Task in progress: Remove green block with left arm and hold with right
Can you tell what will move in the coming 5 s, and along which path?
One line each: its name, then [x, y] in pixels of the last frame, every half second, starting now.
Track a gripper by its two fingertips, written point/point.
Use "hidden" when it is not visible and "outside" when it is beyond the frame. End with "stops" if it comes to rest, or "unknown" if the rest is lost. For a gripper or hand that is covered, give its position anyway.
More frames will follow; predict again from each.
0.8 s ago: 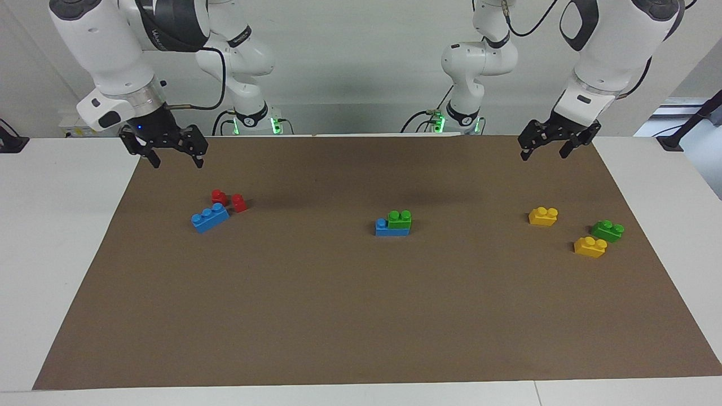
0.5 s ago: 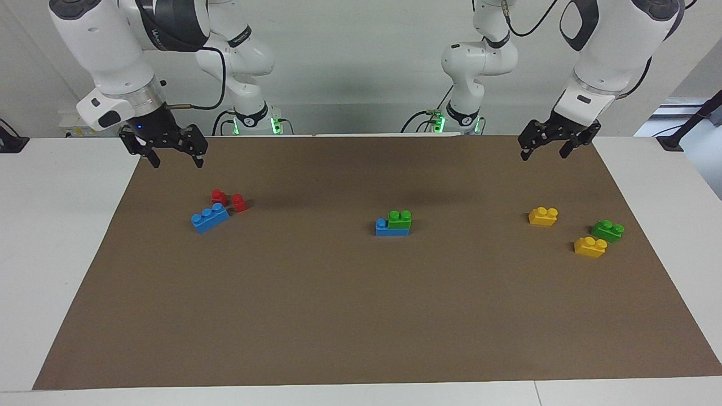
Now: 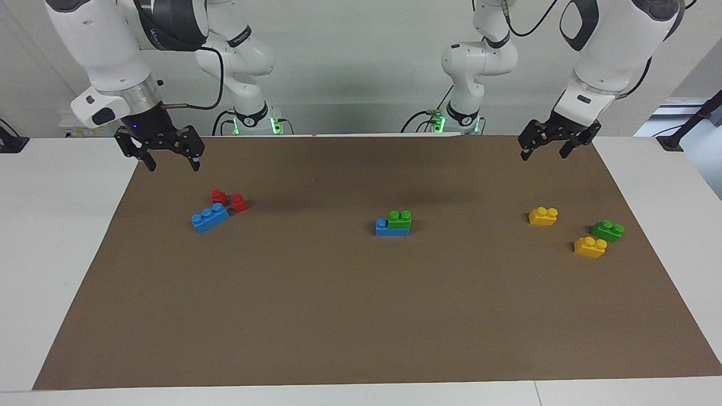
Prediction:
robot's left gripper: [527, 157]/[562, 154] [524, 159]/[559, 154] [496, 174]/[518, 157] [452, 190]/[456, 166] [426, 211]/[421, 186] [413, 221]/[405, 196] [407, 226]/[399, 201] [406, 229]/[397, 205] [406, 230]/[398, 207] [405, 229]/[402, 219] [410, 225]/[406, 216]
robot's right gripper: [160, 169]/[198, 173] [244, 180]/[268, 196] [330, 193]/[338, 216] [358, 201]/[360, 227] [376, 207]/[378, 232] [381, 213]/[383, 237] [381, 216]/[383, 237] [382, 222]/[383, 234] stops

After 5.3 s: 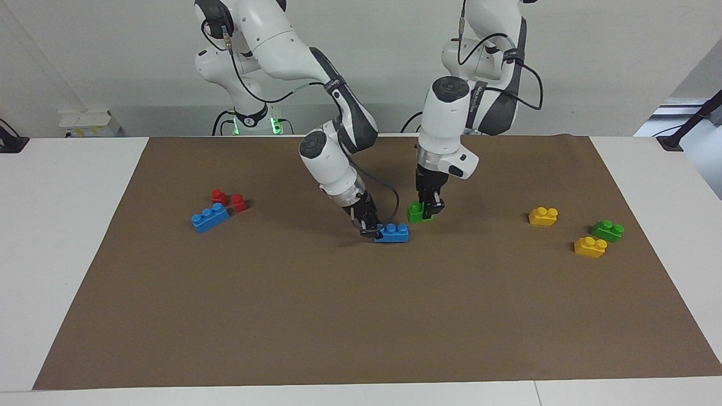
green block: [420, 212] [457, 207] [503, 212] [533, 229] [535, 240] [535, 258] stops
long blue block: [391, 233] [318, 247] [227, 245] stops
robot's left gripper: [427, 218]/[423, 209] [465, 214]/[463, 204] [513, 219]/[511, 209] [543, 236]/[542, 226] [544, 260]/[543, 250] [543, 268]/[542, 258] [544, 275]/[546, 250] [546, 275]/[549, 250] [557, 239]/[572, 218] [558, 185]/[588, 173] [549, 150]/[585, 143]
robot's right gripper: [380, 229]/[380, 238] [302, 244]/[304, 253] [213, 243]/[213, 252] [214, 240]/[214, 249] [216, 240]/[216, 249] [211, 232]/[210, 257] [199, 210]/[210, 231] [161, 173]/[194, 180] [151, 171]/[190, 173] stops

